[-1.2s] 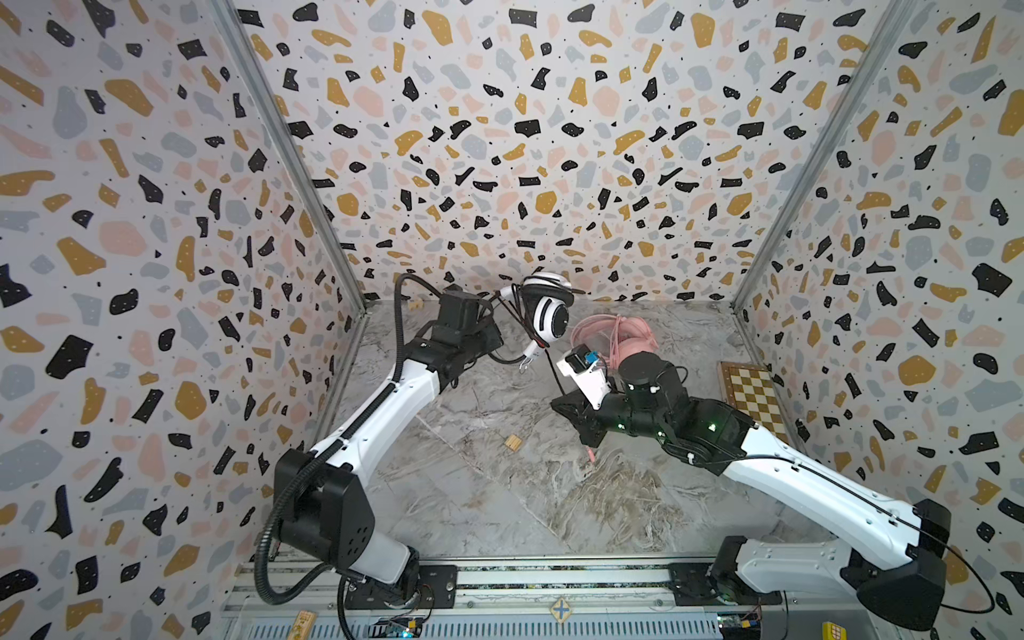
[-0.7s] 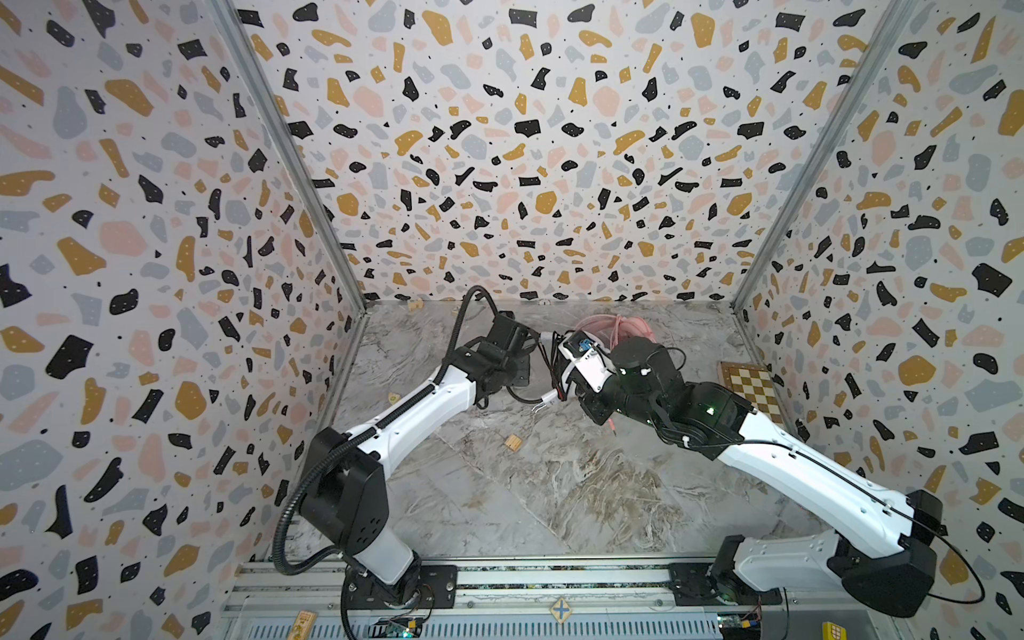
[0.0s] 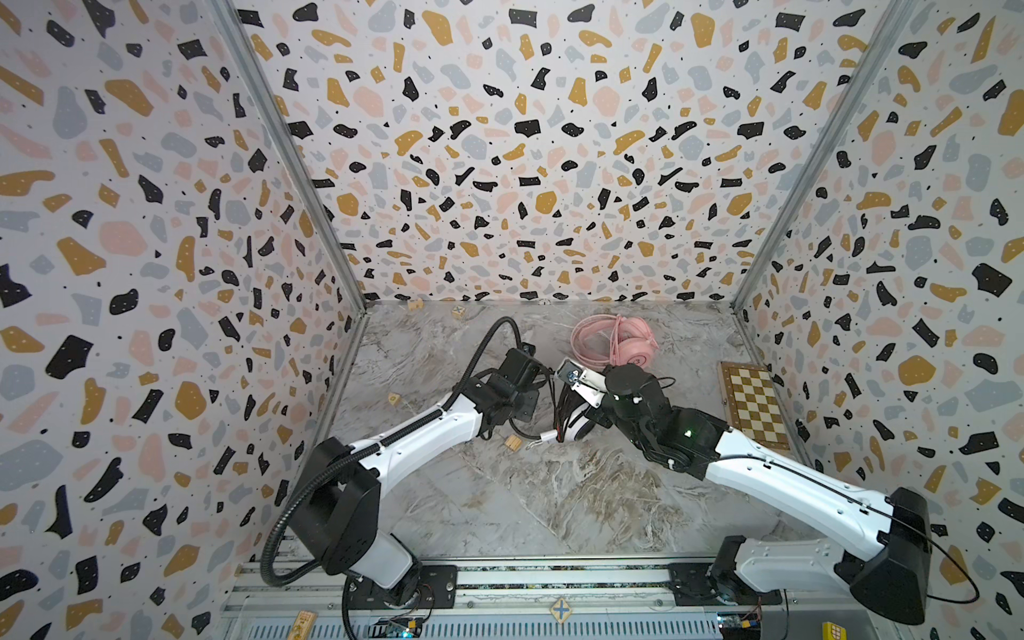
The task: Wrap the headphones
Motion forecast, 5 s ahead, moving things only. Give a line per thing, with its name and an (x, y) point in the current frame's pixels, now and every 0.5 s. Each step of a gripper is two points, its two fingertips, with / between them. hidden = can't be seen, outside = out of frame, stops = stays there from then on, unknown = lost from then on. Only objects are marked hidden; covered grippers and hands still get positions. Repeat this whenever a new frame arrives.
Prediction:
black and white headphones: (558, 408) (561, 416) (564, 424) (558, 417) (549, 409) (539, 403) (520, 386) (505, 367) (498, 359) (498, 353) (498, 350)
robot's left gripper: (519, 395)/(521, 396) (525, 393)/(527, 394) (525, 402)/(527, 403) (519, 394)/(521, 395) (512, 391)/(514, 392) (495, 390)/(497, 390) (475, 388)/(477, 387) (458, 380)/(460, 379) (460, 376)/(462, 375) (465, 371)/(475, 366) (457, 359)/(472, 352)
robot's right gripper: (585, 374)/(586, 372) (578, 369)/(580, 365) (573, 373)/(578, 365) (571, 367)/(583, 352) (573, 372)/(589, 354) (592, 362)/(611, 348) (598, 378)/(618, 369) (599, 409)/(617, 401) (595, 415)/(613, 406) (597, 411)/(616, 403) (609, 400)/(630, 393)

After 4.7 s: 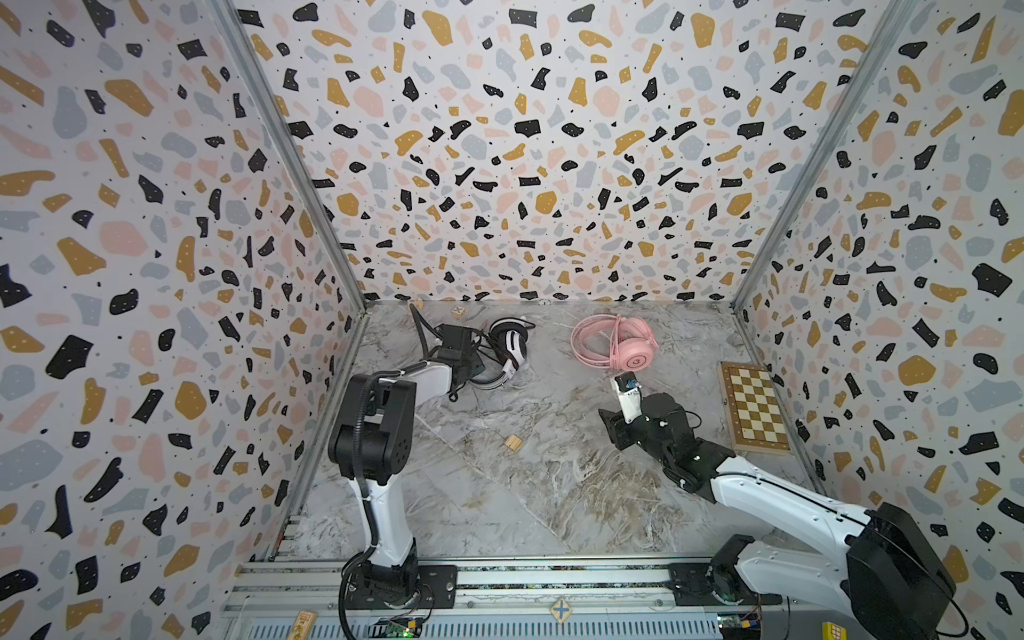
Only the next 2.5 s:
robot's left gripper: (463, 369)/(476, 362) (443, 359)/(460, 351) (392, 393)/(425, 382) (360, 431)/(404, 409) (366, 420)/(407, 404) (364, 414)/(407, 396)
robot's right gripper: (598, 410)/(617, 402) (628, 385)/(650, 381) (663, 388)/(691, 388) (687, 399)/(717, 403) (677, 398)/(715, 400) (674, 389)/(715, 392)

